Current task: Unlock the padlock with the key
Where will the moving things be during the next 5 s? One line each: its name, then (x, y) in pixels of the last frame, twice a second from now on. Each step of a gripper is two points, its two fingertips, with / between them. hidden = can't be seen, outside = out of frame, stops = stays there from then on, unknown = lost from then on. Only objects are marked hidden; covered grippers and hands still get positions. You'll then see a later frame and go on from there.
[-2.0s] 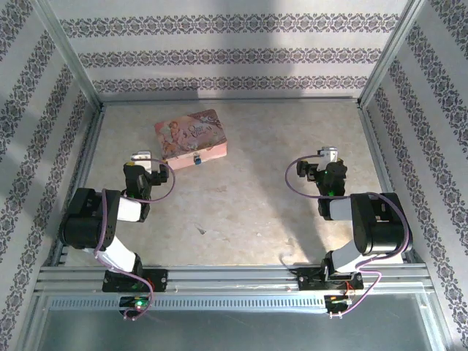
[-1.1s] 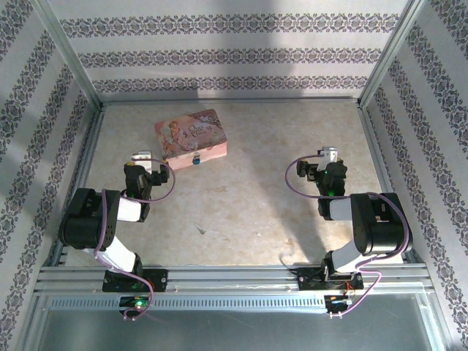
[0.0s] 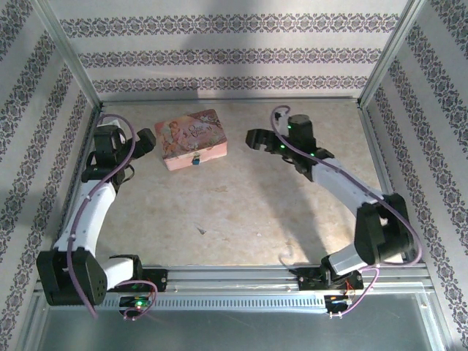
pink decorated box: (192, 139) (192, 139) (192, 139) (194, 140) (207, 146) (227, 155) (236, 159) stops
small blue padlock: (197, 159) (199, 159) (196, 159) (198, 161) (205, 168) (222, 178) (231, 183) hidden hidden hidden (233, 184)
robot's left gripper: (125, 147)/(148, 135) (144, 153)/(161, 140) (154, 153)/(168, 139) (162, 148)/(176, 135) (176, 148)/(193, 138) (196, 153)/(215, 146) (205, 157)/(224, 151) (183, 152)/(203, 147) (141, 177)/(160, 164) (130, 185)/(146, 168) (130, 185)/(146, 168)
robot's right gripper: (248, 135)/(267, 139) (224, 127)/(243, 131) (212, 128)/(229, 132) (209, 134)/(225, 138) (222, 147)/(238, 153) (240, 162)/(257, 168) (250, 166)/(268, 172) (259, 173)/(279, 174) (223, 206)/(238, 197) (204, 231)/(213, 218) (202, 236)/(208, 223)

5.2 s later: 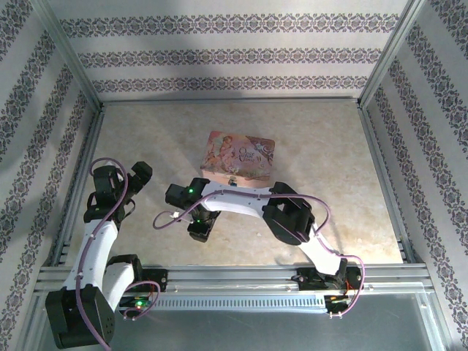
robot's left gripper: (130, 185)/(146, 168) (130, 185)/(146, 168) (130, 185)/(146, 168) (130, 185)/(145, 168) (129, 185)/(145, 168) (144, 182)/(155, 167) (182, 164)/(190, 156) (208, 161)/(215, 158) (219, 163)/(224, 162) stops
robot's right gripper: (204, 237)/(209, 225) (202, 236)/(207, 226) (203, 234)/(207, 227) (205, 231)/(207, 228) (208, 228)/(208, 228) (210, 211)/(210, 211) (215, 179)/(215, 179) (222, 171)/(222, 171) stops

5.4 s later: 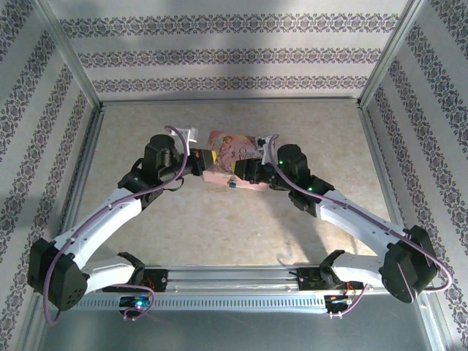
small silver key: hidden (222, 156) (222, 157) (222, 157) (222, 157) (222, 157) hidden hidden hidden hidden (250, 163)
robot's left gripper: (215, 153)/(215, 154) (221, 148)/(221, 148) (223, 149)/(223, 149) (223, 149)/(223, 149) (223, 148)/(223, 149) (219, 144)/(223, 148) (192, 141)/(204, 147) (182, 163)/(199, 168) (191, 182)/(208, 186) (205, 187)/(219, 190) (214, 187)/(227, 190)
robot's right gripper: (232, 164)/(238, 163) (231, 159)/(235, 154) (223, 163)/(226, 159) (221, 162)/(223, 160) (222, 161)/(222, 160) (223, 162)/(223, 162) (236, 167)/(236, 167) (256, 166)/(256, 166) (258, 168)/(258, 168) (251, 166)/(251, 166) (250, 166)/(250, 166)

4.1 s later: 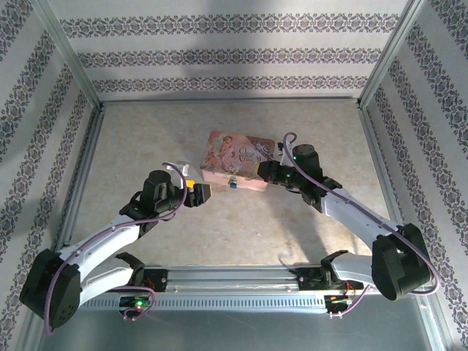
robot's left gripper: (195, 183)/(210, 186) (207, 188)/(221, 191) (215, 186)/(228, 189) (221, 177)/(234, 180) (222, 175)/(234, 178) (222, 178)/(234, 183) (226, 179)/(237, 184) (230, 179)/(239, 183) (232, 179)/(239, 182) (232, 178)/(238, 179) (234, 177)/(237, 178)
robot's right gripper: (256, 168)/(256, 168) (250, 165)/(250, 165) (251, 166)/(251, 166) (251, 169)/(251, 169) (251, 169)/(251, 169) (250, 170)/(250, 170) (250, 169)/(250, 169) stops

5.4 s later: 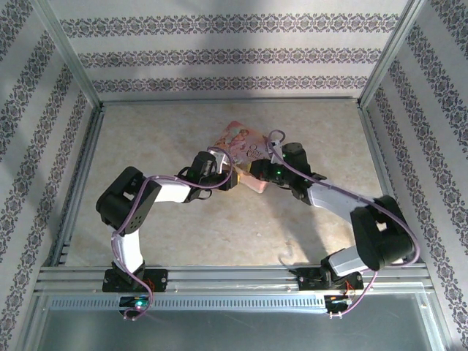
robot's right gripper: (249, 167)/(249, 167) (251, 188)/(251, 188) (252, 198)/(252, 198) (253, 195)/(253, 195) (250, 194)/(250, 194) (250, 192)/(250, 192) (247, 190)/(247, 190) stops

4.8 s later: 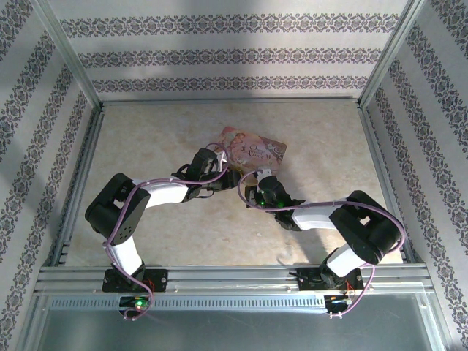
pink decorated box: (249, 158) (248, 158) (248, 158) (247, 157) (247, 157) (244, 155) (241, 154) stops
robot's left gripper: (239, 180)/(241, 179) (238, 180)/(241, 179) (238, 180)/(241, 179) (238, 180)/(241, 179) (239, 179)/(241, 179) (238, 178)/(241, 177) (238, 175)/(240, 175) (238, 174)/(241, 174) (238, 177)/(240, 176) (237, 182)/(242, 180) (228, 175)/(237, 172)
robot's right gripper: (247, 188)/(247, 188) (247, 188)/(247, 188) (247, 187)/(247, 187) (247, 187)/(247, 187) (247, 186)/(247, 186) (245, 183)/(245, 183) (243, 179)/(243, 179) (243, 178)/(243, 178) (242, 181)/(242, 181) (243, 187)/(243, 187) (242, 187)/(242, 187)

